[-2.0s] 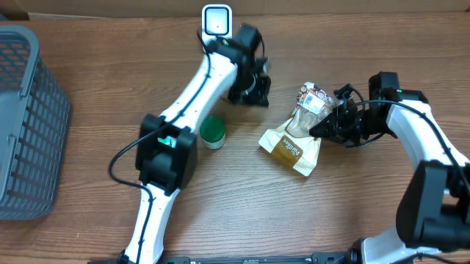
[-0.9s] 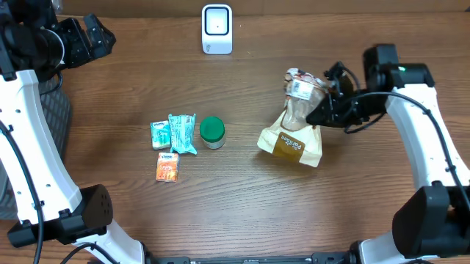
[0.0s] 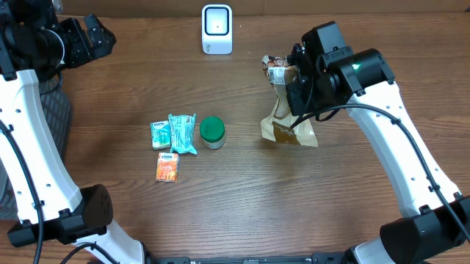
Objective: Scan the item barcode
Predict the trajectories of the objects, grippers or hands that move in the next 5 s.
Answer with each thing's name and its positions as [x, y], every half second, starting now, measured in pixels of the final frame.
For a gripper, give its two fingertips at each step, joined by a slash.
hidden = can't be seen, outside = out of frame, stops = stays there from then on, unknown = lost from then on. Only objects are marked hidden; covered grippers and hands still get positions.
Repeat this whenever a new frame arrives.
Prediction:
beige and brown snack pouch: [289, 105] [305, 51] [267, 15] [240, 20] [232, 20] [246, 20] [270, 21] [324, 55] [365, 94] [382, 121] [382, 130]
robot's right gripper: [292, 107]/[292, 107] [305, 61]/[305, 61] outside [237, 18]/[237, 18] [230, 19]/[230, 19] [231, 15]/[231, 15] [244, 13]/[244, 13] [322, 47]/[322, 47] [393, 85]/[393, 85] [398, 103]/[398, 103] [396, 106]/[405, 119]

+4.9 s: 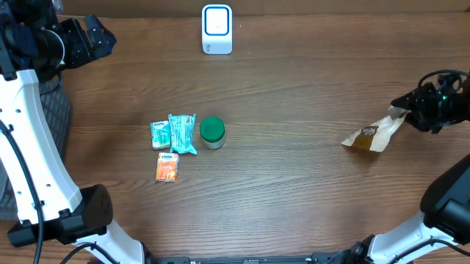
beige and brown snack pouch: [382, 128] [380, 138] stops
jar with green lid: [212, 132] [212, 132] [212, 132] [212, 132] [212, 132] [213, 132] [216, 134] [223, 139] [227, 142] [228, 142] [224, 144]
robot's right gripper: [392, 105]/[400, 116] [428, 91]/[443, 109] [313, 68]/[344, 75] [221, 108]/[253, 92] [202, 124]/[230, 111] [200, 136]/[226, 122] [207, 135]/[225, 125] [216, 146]/[227, 129] [214, 138]/[242, 120] [211, 142]/[244, 141] [220, 142]/[241, 138]

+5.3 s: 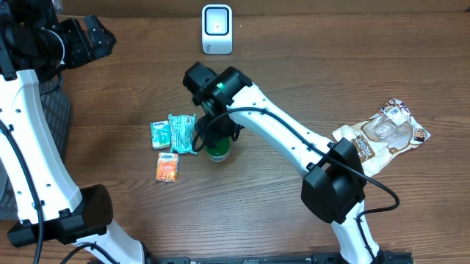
jar with green lid: [217, 146] [217, 146] [219, 146] [221, 147] [224, 137] [227, 131] [243, 133] [244, 132] [247, 131] [243, 124] [236, 99]
robot's right gripper: [210, 145]/[232, 129] [207, 145]/[236, 126] [200, 143]/[233, 140] [211, 145]/[230, 143] [221, 139]/[236, 126] [218, 137]/[227, 120] [233, 135]/[250, 122] [231, 132]/[256, 122] [233, 131]/[260, 123] [237, 127]/[256, 122] [223, 99]/[237, 95]

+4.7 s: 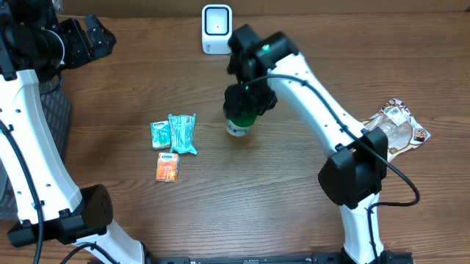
jar with green lid: [240, 120] [234, 85] [252, 64] hidden hidden hidden hidden hidden [305, 98] [320, 105] [338, 108]
robot's right gripper: [230, 117]/[248, 112] [236, 78]/[244, 77] [252, 62]/[258, 62] [210, 24]/[229, 10] outside [215, 11]/outside [215, 11]/outside [216, 30]/[228, 12] [272, 82]/[292, 74] [310, 111]/[330, 112] [331, 98]/[351, 102]

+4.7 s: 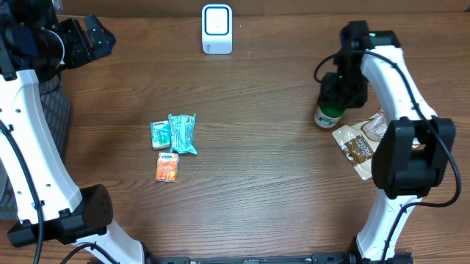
jar with green lid: [330, 111] [342, 106] [355, 101] [356, 101] stops
long teal packet: [182, 133] [182, 133] [182, 133] [182, 133] [182, 133] [182, 133] [182, 133] [183, 134] [201, 138] [225, 141] [231, 141]
robot's right gripper: [321, 104]/[341, 107] [338, 91]/[358, 96] [350, 89]/[370, 96] [342, 90]/[377, 102] [273, 83]/[304, 93] [202, 129]/[218, 129] [189, 142]/[204, 142] [187, 144]/[200, 145] [195, 153]/[198, 153] [241, 145]/[253, 136] [248, 111]/[252, 109]

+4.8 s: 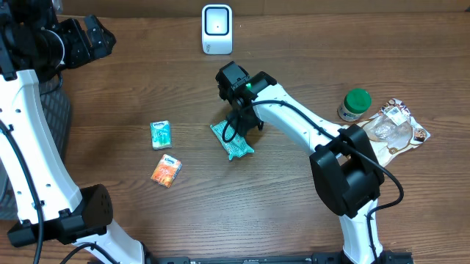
long teal packet: [232, 139] [229, 144] [226, 148] [223, 151] [222, 153] [222, 153] [218, 153] [228, 137] [248, 95] [247, 81] hidden
robot's right gripper: [240, 127]/[255, 114] [249, 108]/[253, 107] [230, 125]/[233, 124] [203, 146]/[214, 140] [244, 119]/[264, 118] [234, 147]/[251, 148] [224, 158]/[228, 158] [241, 137]/[241, 137] [263, 101]/[263, 101] [257, 99]/[257, 99] outside

